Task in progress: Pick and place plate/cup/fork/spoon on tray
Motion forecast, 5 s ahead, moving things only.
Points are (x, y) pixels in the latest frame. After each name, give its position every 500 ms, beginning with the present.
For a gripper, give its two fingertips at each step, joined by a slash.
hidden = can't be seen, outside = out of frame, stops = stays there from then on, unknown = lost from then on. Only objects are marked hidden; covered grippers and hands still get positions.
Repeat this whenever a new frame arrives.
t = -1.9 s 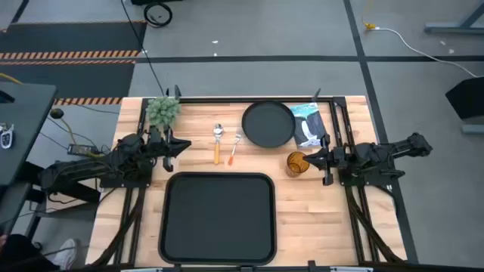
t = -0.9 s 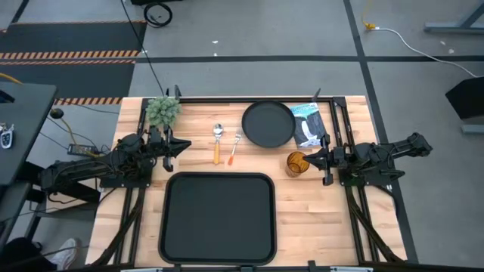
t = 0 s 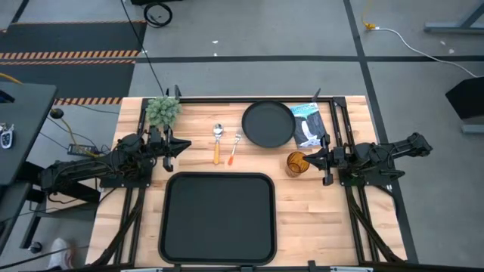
robot's right gripper: (303, 158)/(303, 157) (303, 158)/(303, 157) (303, 158)/(303, 157) (303, 156)/(303, 155) (313, 135)/(313, 134) (306, 149)/(306, 149) (305, 149)/(305, 149) (300, 163)/(300, 163) (300, 176)/(300, 175) (299, 175)/(299, 173) (299, 178)/(297, 170)

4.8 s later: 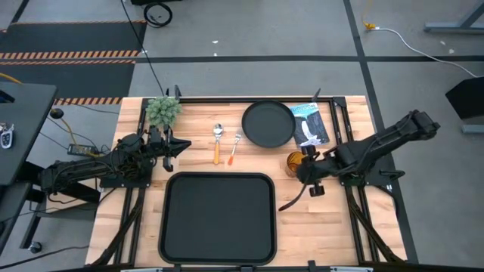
amber cup: (296, 164) (296, 164) (296, 164) (296, 164) (296, 164) (297, 164) (285, 165) (271, 167) hidden hidden hidden
robot's right gripper: (300, 178)/(298, 171) (300, 177)/(297, 167) (310, 174)/(308, 165) (299, 183)/(297, 173) (296, 176)/(295, 167) (301, 175)/(301, 171) (294, 175)/(294, 174) (260, 186)/(260, 186) (258, 196)/(258, 196) stops

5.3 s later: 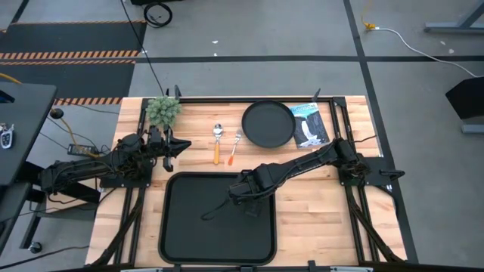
robot's right gripper: (258, 194)/(258, 194) (258, 197)/(259, 193) (254, 190)/(255, 186) (256, 160)/(257, 157) (267, 147)/(268, 145) (278, 149)/(279, 147) (290, 148)/(291, 142) (287, 146)/(286, 139) (286, 145)/(285, 139) (285, 144)/(284, 141) (279, 144)/(279, 144)

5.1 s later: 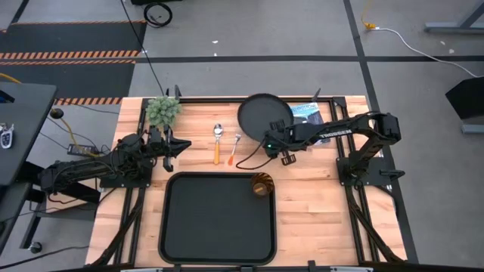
round black plate: (265, 119) (243, 135) (229, 173) (223, 206) (230, 221) (233, 226) stops
robot's right gripper: (277, 142)/(277, 142) (259, 155)/(259, 155) (254, 198)/(254, 198) (249, 227)/(249, 227) (257, 241)/(257, 241) (260, 245)/(260, 245) (272, 250)/(269, 245) (249, 236)/(248, 230) (248, 193)/(249, 187) (251, 172)/(251, 167) (254, 168)/(255, 163)

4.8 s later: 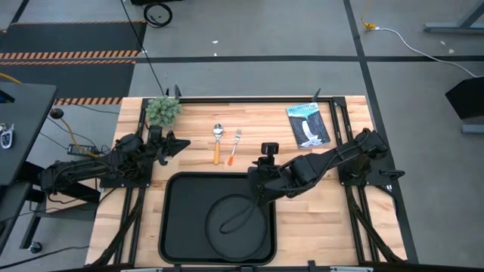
orange-handled fork: (234, 148) (234, 148) (234, 148) (234, 148) (234, 148) (234, 148) (234, 148) (233, 147) (232, 145) (231, 147) (219, 182)
robot's left gripper: (190, 142)/(190, 142) (189, 138)/(189, 138) (191, 131)/(191, 132) (210, 137)/(210, 138) (223, 141)/(228, 146) (236, 141)/(242, 146) (233, 141)/(239, 146) (232, 145)/(236, 148) (233, 146)/(233, 146) (240, 150)/(240, 150) (222, 181)/(222, 181)
robot's right gripper: (253, 168)/(254, 163) (253, 158)/(254, 153) (252, 131)/(254, 126) (257, 110)/(259, 106) (273, 113)/(275, 108) (276, 120)/(278, 114) (277, 116)/(278, 111) (277, 117)/(278, 112) (277, 117)/(278, 112) (278, 116)/(280, 111) (279, 120)/(280, 114)

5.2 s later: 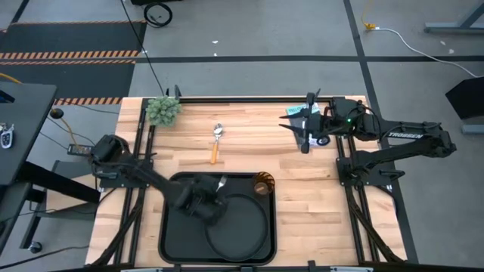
orange-handled fork: (215, 196) (192, 218) (200, 221) (203, 221) (206, 221) (206, 216) stops
robot's left gripper: (216, 192)/(217, 192) (194, 213)/(194, 214) (201, 215)/(201, 215) (206, 216)/(207, 216) (202, 213)/(207, 214) (208, 187)/(213, 188) (211, 165)/(215, 167) (202, 148)/(202, 148) (212, 139)/(215, 140) (213, 140)/(221, 143) (215, 142)/(218, 143)
robot's right gripper: (279, 124)/(279, 118) (279, 136)/(279, 130) (280, 138)/(279, 132) stops

